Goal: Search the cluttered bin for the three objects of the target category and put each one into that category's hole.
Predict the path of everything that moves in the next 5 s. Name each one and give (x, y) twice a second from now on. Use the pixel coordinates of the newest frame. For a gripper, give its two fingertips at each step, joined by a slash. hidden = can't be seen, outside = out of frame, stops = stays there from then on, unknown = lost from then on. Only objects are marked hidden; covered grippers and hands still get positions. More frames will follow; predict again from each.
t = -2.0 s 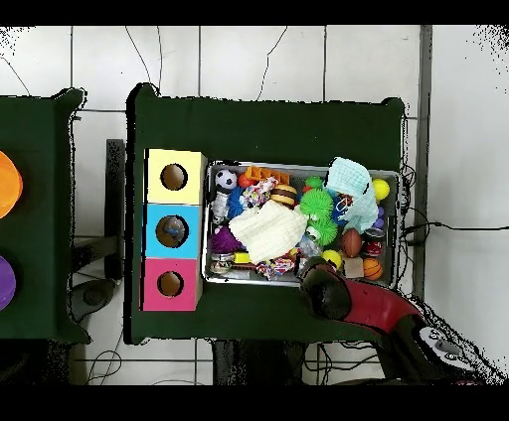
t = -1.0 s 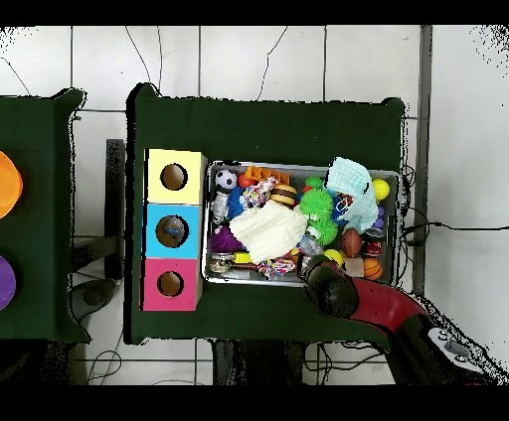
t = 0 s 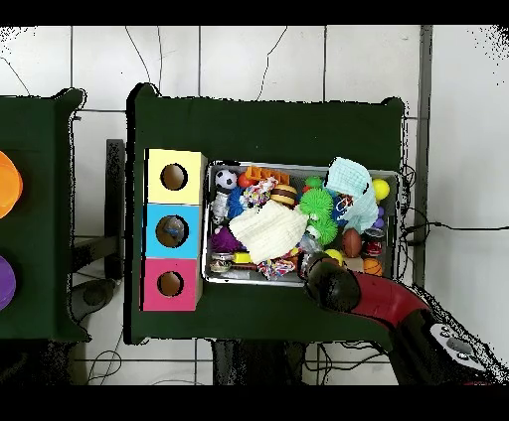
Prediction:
gripper: (307, 254)/(320, 257) (312, 254)/(326, 257) (319, 245)/(333, 248) (318, 244)/(333, 247) (315, 245)/(330, 248) (310, 238)/(324, 240) (301, 234)/(316, 235) (296, 227)/(311, 227) (296, 224)/(311, 223) (295, 226)/(310, 225) (301, 230)/(315, 229)

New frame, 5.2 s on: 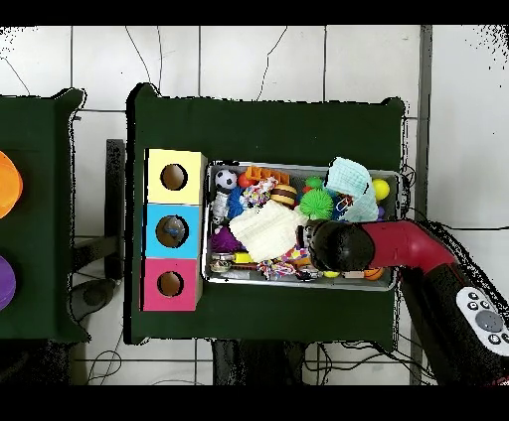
gripper: (306, 231)/(321, 229) (311, 232)/(326, 229) (310, 234)/(324, 231) (303, 238)/(317, 235) (307, 239)/(307, 239) (307, 239)/(307, 239) (301, 241)/(315, 238) (302, 243)/(316, 240) (299, 246)/(313, 243) (301, 248)/(315, 245) (306, 250)/(319, 248)

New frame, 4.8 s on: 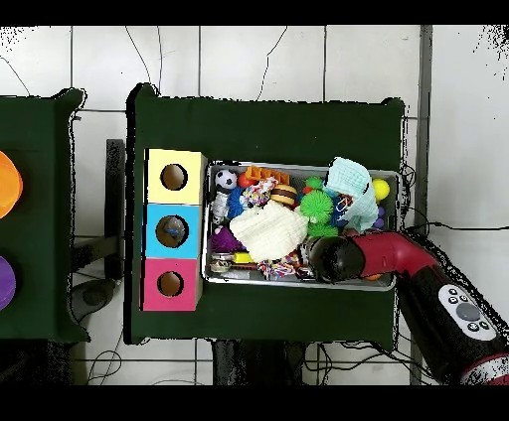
gripper: (304, 250)/(318, 247) (312, 251)/(326, 249) (314, 251)/(328, 249) (315, 251)/(328, 249) (329, 256)/(343, 254) (345, 260)/(360, 260) (340, 262)/(354, 261) (335, 264)/(349, 263) (327, 267)/(341, 266) (324, 266)/(337, 265) (324, 261)/(338, 259)

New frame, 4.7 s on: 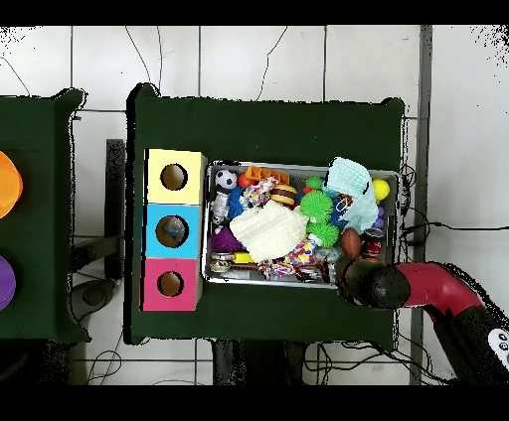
multicoloured polka-dot cloth: (301, 253) (301, 253) (300, 254) (299, 254) (300, 253) (303, 253) (310, 254) (315, 258) stops
gripper: (324, 265)/(337, 263) (325, 259)/(338, 257) (318, 254)/(332, 252) (310, 258)/(323, 255) (313, 257)/(327, 255) (319, 257)/(333, 257) (333, 258)/(347, 263) (333, 266)/(346, 272) (334, 269)/(345, 276) (343, 275)/(354, 284) (367, 279)/(377, 290)

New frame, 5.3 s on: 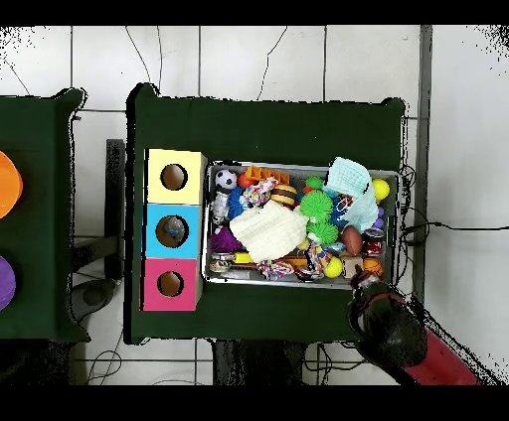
gripper: (366, 272)/(375, 284) (340, 257)/(350, 269) (329, 257)/(338, 269) (339, 260)/(347, 272) (344, 261)/(351, 273) (344, 259)/(350, 271) (334, 253)/(341, 266) (334, 243)/(341, 257) (342, 242)/(349, 256) (352, 242)/(359, 256) (348, 240)/(355, 254)

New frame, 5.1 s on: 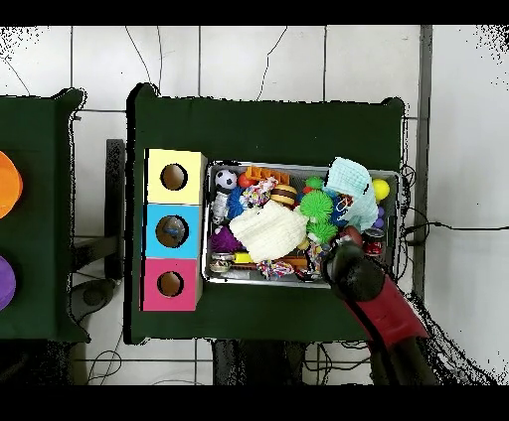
gripper: (344, 239)/(350, 252) (340, 236)/(346, 249) (337, 235)/(344, 248) (337, 235)/(343, 248) (339, 241)/(339, 241) (339, 241)/(339, 241) (335, 234)/(342, 247) (335, 234)/(342, 247) (334, 235)/(340, 248) (331, 243)/(338, 255) (335, 247)/(338, 252)

